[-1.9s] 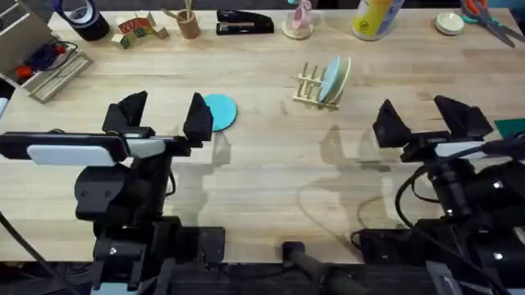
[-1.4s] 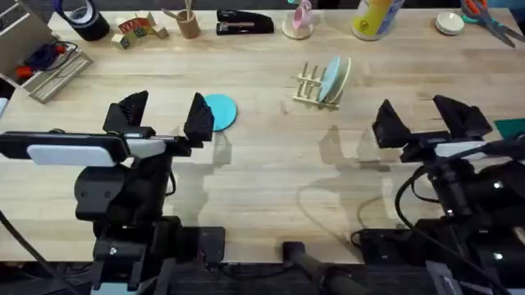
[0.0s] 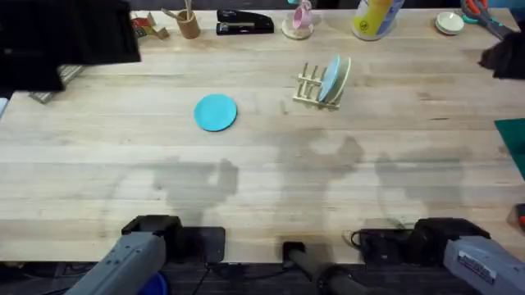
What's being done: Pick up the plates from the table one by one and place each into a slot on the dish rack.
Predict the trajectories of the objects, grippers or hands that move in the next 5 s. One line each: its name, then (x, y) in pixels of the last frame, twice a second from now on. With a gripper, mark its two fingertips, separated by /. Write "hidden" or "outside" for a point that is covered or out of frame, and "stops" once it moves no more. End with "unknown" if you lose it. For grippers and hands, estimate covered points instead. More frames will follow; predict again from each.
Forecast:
robot's left gripper: (34, 35)/(125, 35) (78, 54)/(153, 53) (118, 54)/(126, 54) (137, 54)/(137, 54) (179, 68)/(180, 68) (184, 75)/(184, 75) (196, 87)/(196, 87) (202, 96)/(202, 95) (202, 103)/(202, 103) (201, 106)/(201, 106) (202, 109)/(202, 109)
robot's right gripper: (492, 56)/outside (470, 54)/outside (471, 53)/outside (470, 53)/outside (471, 50)/outside stops

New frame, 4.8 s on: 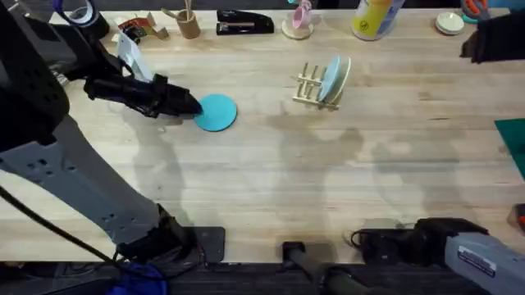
robot's right gripper: (471, 49)/outside (471, 49)/outside (465, 48)/outside (418, 31)/(462, 47) (319, 37)/(359, 53) (249, 61)/(288, 72) (228, 81)/(264, 88) (209, 91)/(243, 100) (203, 98)/(235, 108) (206, 97)/(230, 106) (218, 100)/(218, 100)

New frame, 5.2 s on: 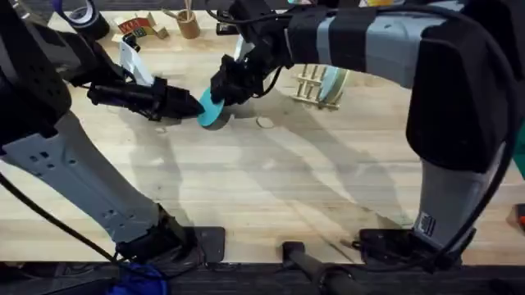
turquoise plate: (211, 106) (219, 115) (240, 93) (267, 72) (293, 63) (320, 54) (338, 48) (341, 45) stops
robot's left gripper: (201, 108)/(201, 108) (197, 108)/(197, 108) (171, 79)/(171, 79) (135, 81)/(135, 81) (140, 86)/(140, 86) (145, 89)/(148, 89) (121, 88)/(171, 87) stops
robot's right gripper: (217, 101)/(217, 101) (225, 109)/(225, 109) (244, 85)/(244, 85) (272, 62)/(272, 62) (306, 48)/(306, 48) (340, 40)/(340, 40) (337, 41)/(338, 41) (344, 39)/(344, 39) (351, 37)/(351, 37) (353, 36)/(353, 36) (355, 35)/(355, 35)

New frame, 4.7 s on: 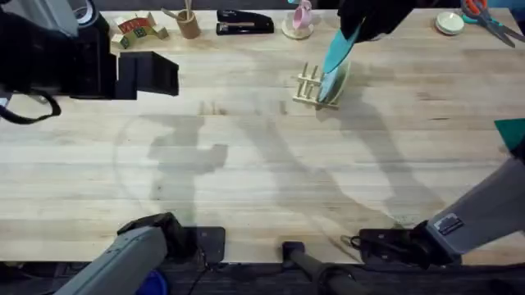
turquoise plate: (343, 44) (343, 44) (342, 44) (339, 50) (335, 55) (331, 58) (329, 60) (330, 59) (326, 66) (324, 70) (323, 70)
robot's right gripper: (355, 35)/(355, 35) (355, 35)/(355, 35) (355, 35)/(355, 35) (352, 36)/(352, 36) (348, 43)/(348, 43) (339, 46)/(339, 46) (337, 51)/(337, 51) (338, 50)/(338, 50) (334, 59)/(334, 59) stops

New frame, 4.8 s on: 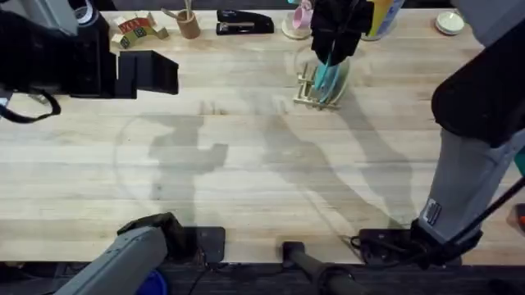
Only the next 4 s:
turquoise plate: (323, 69) (322, 71) (321, 73) (320, 74) (320, 77) (323, 79) stops
robot's right gripper: (331, 60)/(331, 60) (329, 58)/(329, 58) (326, 65)/(326, 65) (325, 65)/(328, 65) (322, 65)/(330, 66) (324, 64)/(334, 64) (323, 11)/(345, 14) outside outside

